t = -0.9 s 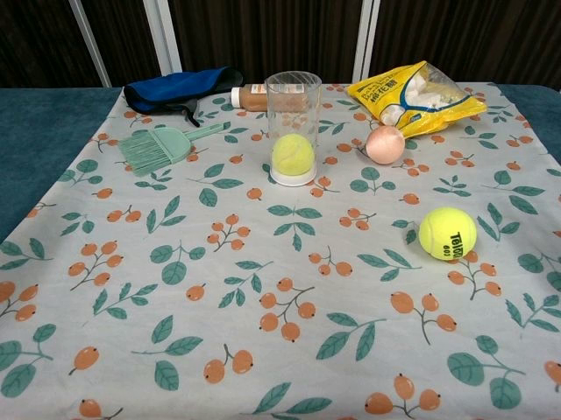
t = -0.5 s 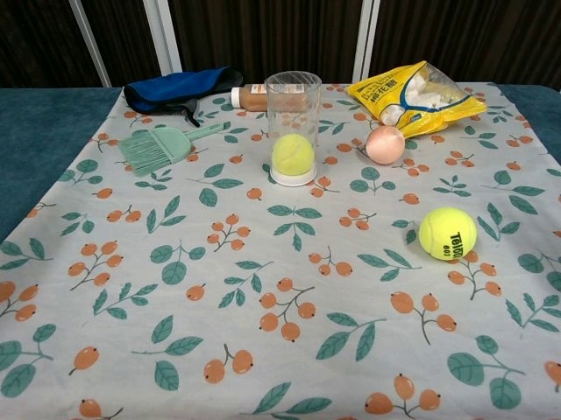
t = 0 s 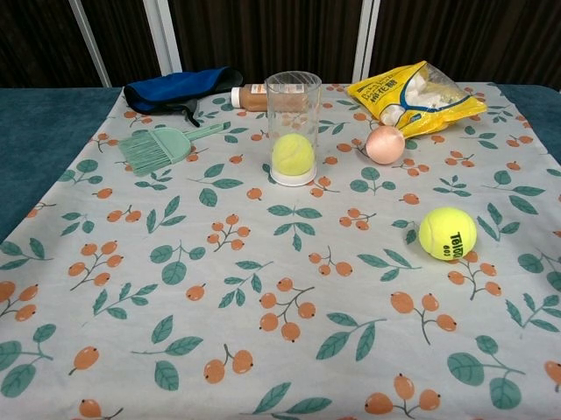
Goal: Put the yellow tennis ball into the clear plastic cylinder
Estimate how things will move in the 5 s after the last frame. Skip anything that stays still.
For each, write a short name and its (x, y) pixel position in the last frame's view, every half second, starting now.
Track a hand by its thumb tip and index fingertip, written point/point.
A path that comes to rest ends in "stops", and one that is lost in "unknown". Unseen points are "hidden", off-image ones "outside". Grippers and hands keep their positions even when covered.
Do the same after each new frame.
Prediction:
yellow tennis ball with black lettering: (448, 234) (448, 234) (448, 234) (448, 234) (448, 234) (447, 228) (426, 145) (369, 61) (314, 37) (291, 68) (297, 118)
right robot hand: outside outside outside (491, 265)/(444, 181) (461, 269)/(420, 201) (440, 254)/(418, 210) (415, 171)/(396, 132) (357, 90)/(345, 46) (302, 64)/(299, 18) (279, 83)/(270, 37) (298, 89)/(281, 37)

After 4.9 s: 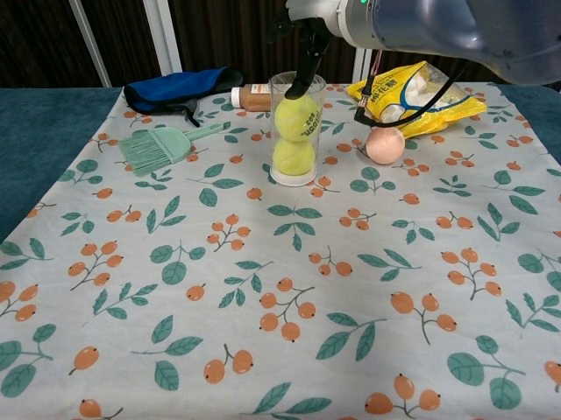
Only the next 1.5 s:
right robot hand: (287, 96)/(269, 40) (373, 41)/(360, 13) outside outside

